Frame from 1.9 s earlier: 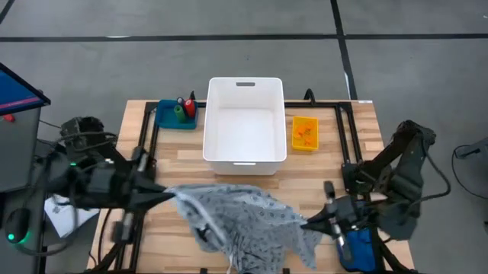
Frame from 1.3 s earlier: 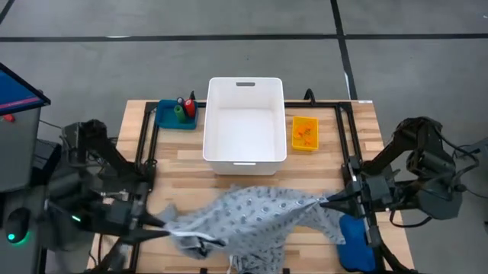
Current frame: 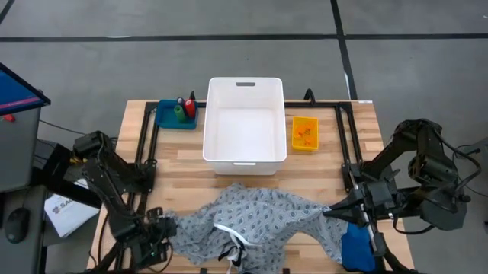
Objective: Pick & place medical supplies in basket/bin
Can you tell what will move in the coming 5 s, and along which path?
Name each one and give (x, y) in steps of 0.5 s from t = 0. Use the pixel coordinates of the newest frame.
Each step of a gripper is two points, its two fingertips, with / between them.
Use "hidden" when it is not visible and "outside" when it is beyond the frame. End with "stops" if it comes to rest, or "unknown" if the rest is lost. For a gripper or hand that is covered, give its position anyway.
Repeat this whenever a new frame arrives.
grey patterned hospital gown: (255, 226) (256, 226) (256, 226) (256, 226) (256, 226) (256, 226) (255, 226) (255, 227) (259, 219) (258, 212) (273, 212)
robot's left gripper: (169, 232)/(170, 244) (172, 234)/(173, 239) (173, 236)/(173, 239) (170, 222)/(171, 237) (176, 235)/(176, 235) (173, 242)/(172, 246) (171, 239)/(171, 239) (170, 246)/(170, 246) (164, 208)/(164, 208) (120, 189)/(120, 189) (105, 199)/(105, 199)
robot's right gripper: (324, 213)/(324, 213) (324, 213)/(324, 213) (326, 216)/(326, 216) (327, 216)/(327, 216) (324, 212)/(324, 212) (324, 212)/(324, 212) (324, 212)/(324, 212) (324, 212)/(324, 212) (344, 197)/(343, 197) (386, 183)/(386, 183) (396, 179)/(396, 179)

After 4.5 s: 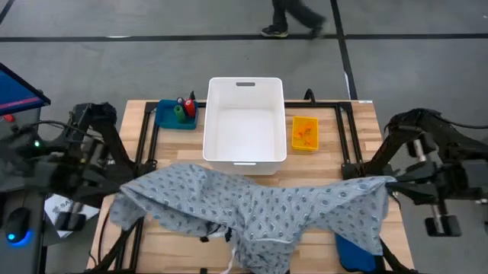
grey patterned hospital gown: (258, 212) (273, 212) (289, 212) (301, 212) stops
robot's left gripper: (120, 189)/(120, 189) (105, 199)/(105, 199) (122, 201)/(122, 201) (93, 205)/(93, 205) (132, 211)/(132, 211) (185, 232)/(185, 232) (218, 227)/(218, 227) (217, 217)/(216, 229) (220, 202)/(218, 217) (223, 205)/(222, 220) (220, 214)/(220, 218)
robot's right gripper: (386, 183)/(386, 183) (396, 179)/(396, 179) (396, 184)/(396, 184) (396, 185)/(396, 185) (394, 188)/(394, 188) (390, 187)/(390, 187) (382, 189)/(382, 189) stops

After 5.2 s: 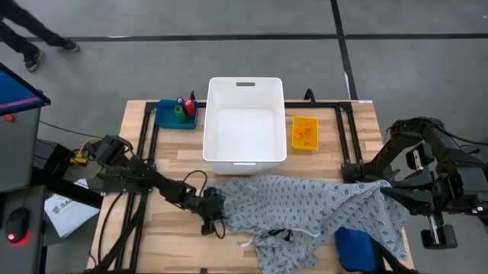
grey patterned hospital gown: (300, 215) (292, 218) (285, 220) (272, 221) (250, 218) (254, 206) (253, 211) (243, 239) (234, 251) (245, 244) (257, 217)
robot's left gripper: (219, 218)/(219, 218) (214, 230)/(214, 230) (189, 230)/(189, 230) (161, 226)/(161, 226) (113, 208)/(113, 208) (88, 198)/(88, 198) (123, 196)/(123, 196) (88, 272)/(88, 272) outside outside (145, 161)/(145, 161)
robot's right gripper: (382, 187)/(382, 187) (382, 190)/(382, 190) (384, 197)/(384, 197) (384, 204)/(384, 204) (393, 195)/(393, 195) (417, 163)/(417, 163) (393, 179)/(393, 179) (390, 254)/(390, 254) outside (382, 268)/(382, 268) (376, 172)/(376, 172)

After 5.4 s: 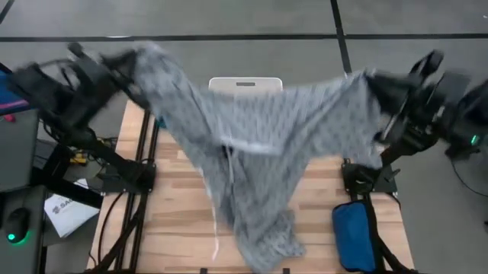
grey patterned hospital gown: (255, 141) (255, 128) (257, 159) (258, 155) (264, 176) (259, 182) (254, 189) (249, 206) (245, 224) (245, 228) (246, 228)
robot's left gripper: (145, 50)/(145, 50) (128, 41)/(128, 41) (132, 107)/(132, 107) (160, 87)/(160, 87) (132, 154)/(132, 154) (107, 137)/(107, 137) (181, 167)/(181, 167) (176, 221)/(176, 221) (167, 244)/(167, 244) (169, 258)/(169, 258) (190, 253)/(190, 253)
robot's right gripper: (363, 77)/(363, 77) (381, 63)/(381, 63) (374, 124)/(374, 124) (354, 98)/(354, 98) (390, 156)/(390, 156) (410, 143)/(410, 143) (343, 177)/(343, 177) (330, 250)/(330, 250) (327, 265)/(327, 265) (328, 262)/(328, 262) (326, 257)/(326, 257)

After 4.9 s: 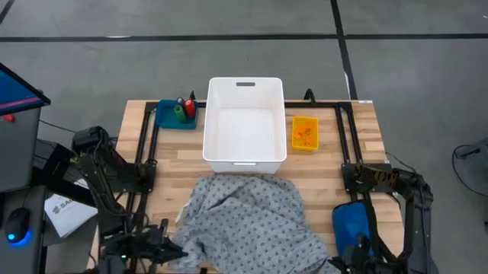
robot's left gripper: (187, 254)/(187, 254) (186, 250)/(186, 250) (179, 245)/(179, 251) (181, 227)/(177, 243) (173, 242)/(165, 259) (216, 224)/(209, 243) (245, 225)/(235, 243) (254, 217)/(247, 234) (252, 218)/(249, 235) (250, 222)/(249, 231) (244, 235)/(244, 236)
robot's right gripper: (328, 260)/(328, 260) (323, 252)/(323, 252) (323, 253)/(327, 247) (319, 250)/(327, 237) (319, 251)/(327, 238) (319, 252)/(327, 239) (319, 253)/(328, 240) (319, 255)/(328, 242) (308, 260)/(316, 248) (301, 258)/(310, 246) (297, 257)/(305, 245)

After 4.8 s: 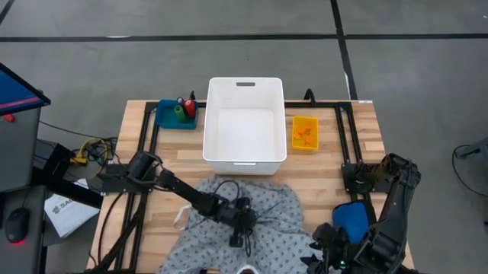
grey patterned hospital gown: (244, 233) (250, 235) (267, 225) (259, 227) (238, 225) stops
robot's left gripper: (247, 230)/(247, 231) (251, 229)/(251, 229) (263, 197)/(263, 198) (239, 208)/(239, 209) (210, 206)/(210, 208) (195, 200)/(189, 215) (208, 241)/(196, 259) (218, 257)/(200, 269) (232, 260)/(216, 272) (238, 236)/(229, 253) (231, 234)/(224, 249)
robot's right gripper: (301, 259)/(309, 247) (295, 254)/(302, 241) (297, 235)/(305, 221) (296, 234)/(304, 220) (296, 236)/(304, 222) (296, 238)/(305, 225) (297, 238)/(305, 225) (297, 238)/(305, 225) (300, 242)/(308, 229) stops

